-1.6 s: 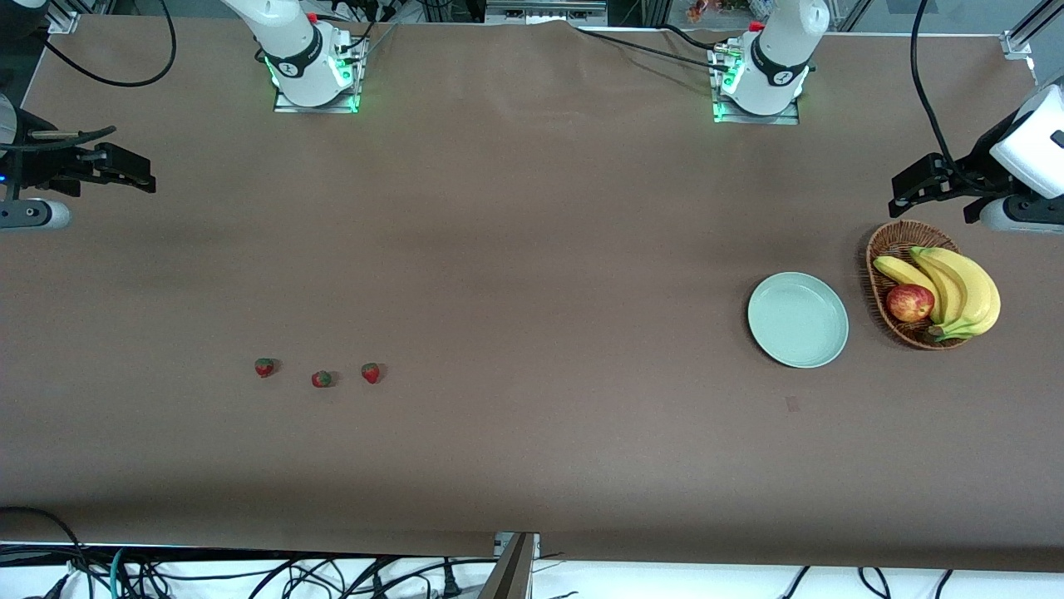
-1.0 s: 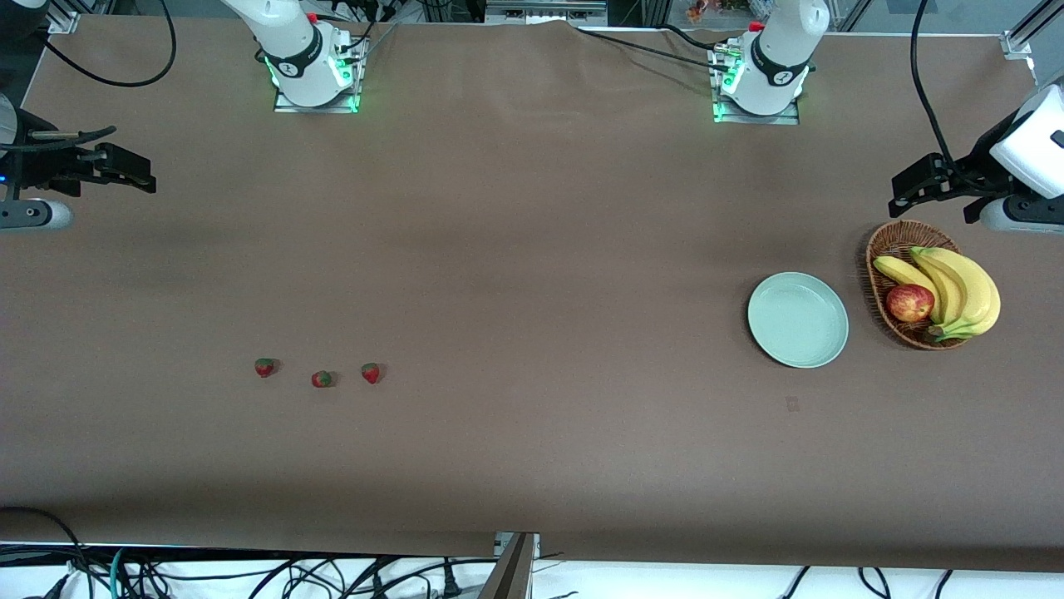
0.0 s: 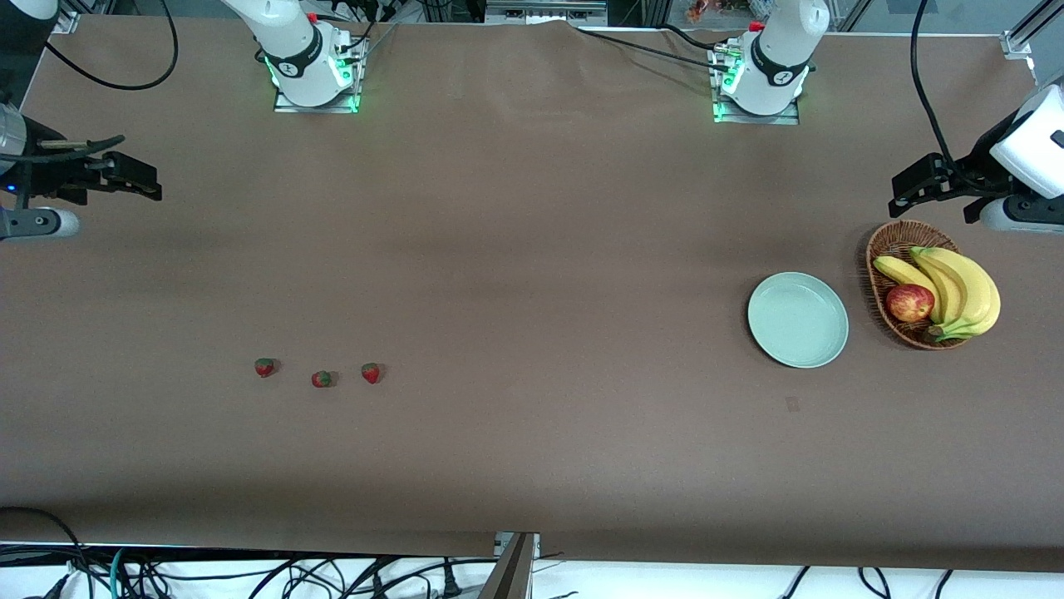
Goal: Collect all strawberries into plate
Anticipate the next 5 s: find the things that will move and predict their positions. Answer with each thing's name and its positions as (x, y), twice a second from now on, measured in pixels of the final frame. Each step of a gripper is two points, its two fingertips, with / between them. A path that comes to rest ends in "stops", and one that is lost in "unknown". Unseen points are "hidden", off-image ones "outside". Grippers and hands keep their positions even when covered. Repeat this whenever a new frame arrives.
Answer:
robot's right gripper: (89, 199)/(157, 195) (150, 255)/(210, 249) (200, 322)/(252, 316) (226, 355)/(273, 351) (235, 373)/(280, 369) (245, 375)/(279, 371) (256, 371)/(272, 370) (263, 380)/(278, 378) (375, 365)/(390, 365) (533, 310)/(547, 311) (598, 283)/(612, 282)

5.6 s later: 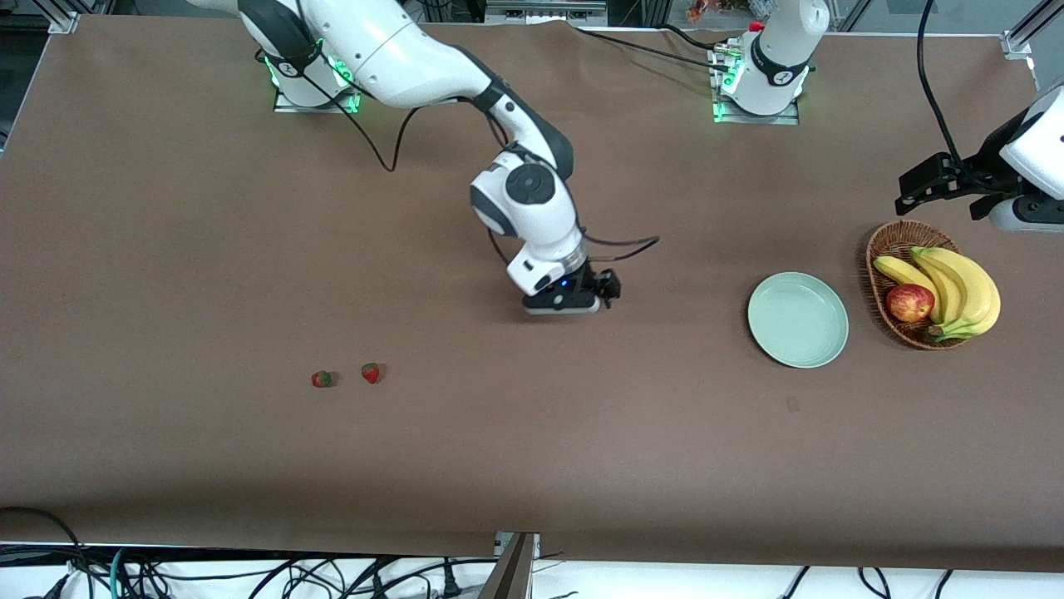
robot's left gripper: (899, 208)/(968, 212) (886, 221)/(952, 223) (783, 273)/(840, 275) (682, 294)/(732, 299) (598, 288)/(642, 292) (593, 284)/(635, 286) (586, 277)/(624, 280) (595, 278)/(611, 279) (597, 282)/(611, 283) (684, 299)/(699, 299) (776, 317)/(792, 318)
robot's right gripper: (562, 307)/(606, 306) (415, 368)/(461, 365) (304, 376)/(351, 371) (262, 377)/(308, 373) (278, 381)/(323, 376) (294, 383)/(333, 378) (306, 382)/(323, 379) (306, 382)/(323, 380) (316, 385)/(333, 383) (342, 383)/(360, 379) (463, 350)/(481, 351)

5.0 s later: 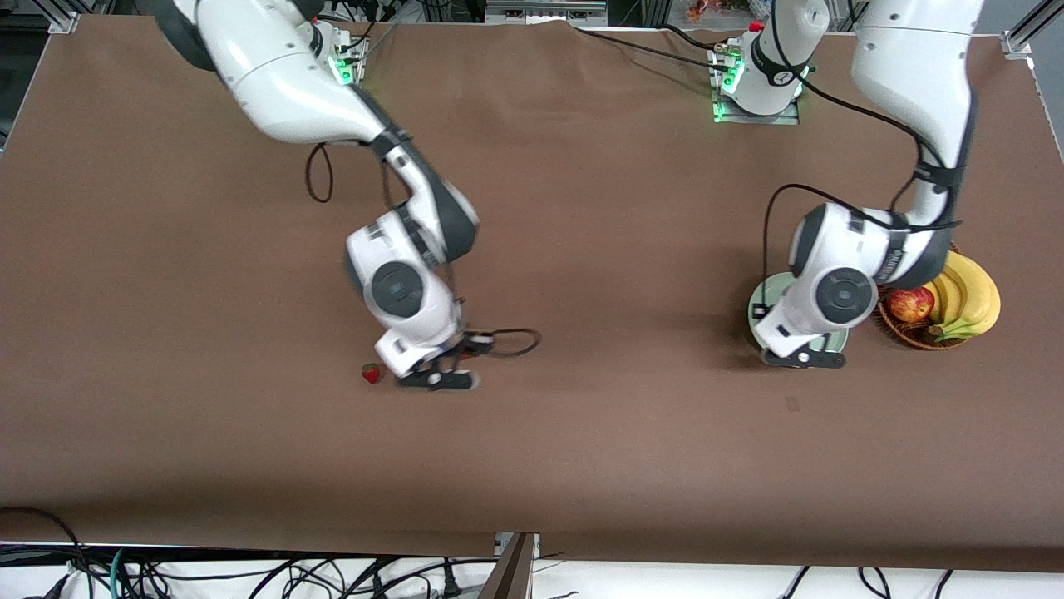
red strawberry: (371, 373) (371, 373) (371, 373) (371, 373) (371, 373) hidden hidden (371, 373) (371, 373) (395, 370) (481, 348)
robot's left gripper: (771, 316)/(787, 317) (780, 318)/(817, 322) (770, 319)/(818, 324) (764, 319)/(811, 323) (687, 309)/(734, 308) (607, 303)/(649, 296) (604, 304)/(641, 296) (605, 299)/(626, 295) (635, 306)/(652, 303) (739, 317)/(758, 318) (792, 311)/(811, 314)
robot's right gripper: (454, 352)/(472, 353) (578, 310)/(595, 310) (616, 296)/(633, 294) (588, 309)/(632, 307) (478, 356)/(525, 357) (395, 382)/(441, 382) (344, 388)/(390, 384) (346, 375)/(390, 369) (357, 372)/(383, 368) (366, 371)/(382, 368) (492, 343)/(508, 343)

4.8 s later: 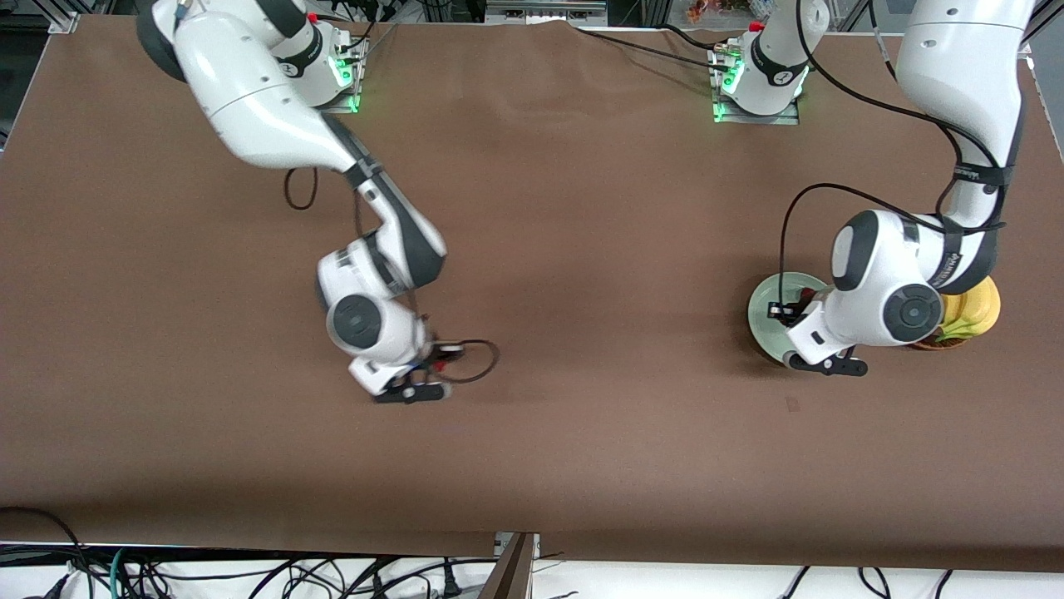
red strawberry: (437, 364) (562, 318) (638, 300) (666, 312) (667, 338) (662, 339) hidden hidden hidden hidden hidden
robot's left gripper: (774, 313)/(794, 315) (798, 312)/(819, 316) (781, 313)/(823, 323) (766, 313)/(807, 324) (714, 311)/(757, 317) (653, 324)/(697, 323) (653, 343)/(695, 329) (651, 345)/(690, 327) (647, 340)/(682, 324) (649, 341)/(674, 330) (650, 344)/(670, 335)
robot's right gripper: (431, 359)/(446, 358) (582, 308)/(597, 307) (636, 286)/(650, 284) (608, 297)/(647, 294) (486, 343)/(536, 337) (353, 366)/(404, 360) (207, 351)/(268, 344) (116, 268)/(185, 266) (104, 225)/(174, 224) (52, 206)/(125, 210) (63, 211)/(133, 213)

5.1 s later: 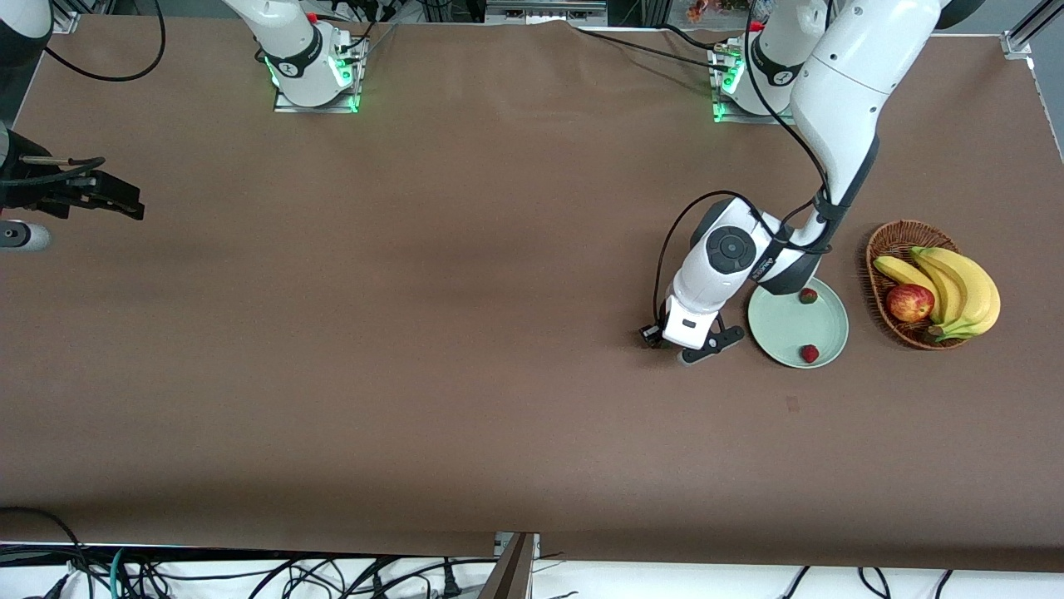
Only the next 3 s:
robot's left gripper: (651, 344)/(668, 336) (673, 348)/(686, 344) (744, 334)/(760, 333) (781, 321)/(805, 323) (771, 326)/(820, 331) (810, 304)/(870, 309) (868, 255)/(937, 270)

